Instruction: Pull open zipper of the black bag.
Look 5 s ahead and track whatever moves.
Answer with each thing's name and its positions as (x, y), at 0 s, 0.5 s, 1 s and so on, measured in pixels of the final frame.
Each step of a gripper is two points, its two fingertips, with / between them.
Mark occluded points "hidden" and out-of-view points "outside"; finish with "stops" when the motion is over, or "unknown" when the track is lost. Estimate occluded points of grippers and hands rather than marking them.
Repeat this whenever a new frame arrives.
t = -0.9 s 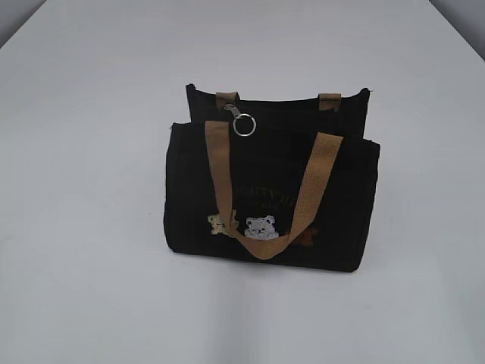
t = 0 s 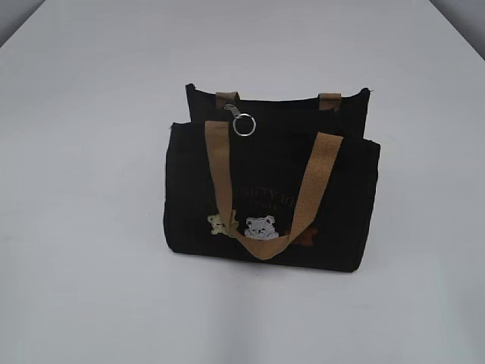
silver ring zipper pull: (241, 121) (241, 121) (241, 121) (241, 120) (241, 119) (240, 119) (240, 119) (231, 119) (228, 118) (230, 116) (232, 114)
robot's left gripper: outside (59, 94)/(74, 113) (166, 137)/(176, 160) (202, 165)/(204, 169) stops
robot's right gripper: outside outside outside outside (346, 95)/(356, 78) (256, 124)/(261, 105) (246, 134)/(250, 115) (241, 128)/(242, 126) (233, 144)/(247, 122) (218, 129)/(240, 112) (229, 119)/(233, 117)

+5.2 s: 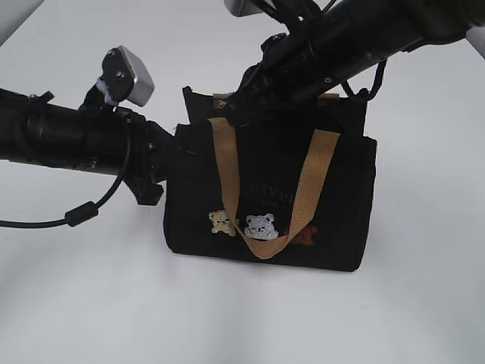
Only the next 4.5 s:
silver ring zipper pull: (233, 113) (311, 110) (372, 111) (357, 130) stops
robot's left gripper: (202, 165)/(204, 169) (204, 165)/(205, 169) (203, 165)/(205, 169) (176, 145)/(195, 165) (68, 184)/(93, 194) outside outside outside stops
robot's right gripper: (234, 115)/(235, 114) (300, 110)/(300, 110) (377, 115)/(378, 115) (396, 147)/(417, 146) outside outside outside outside outside outside

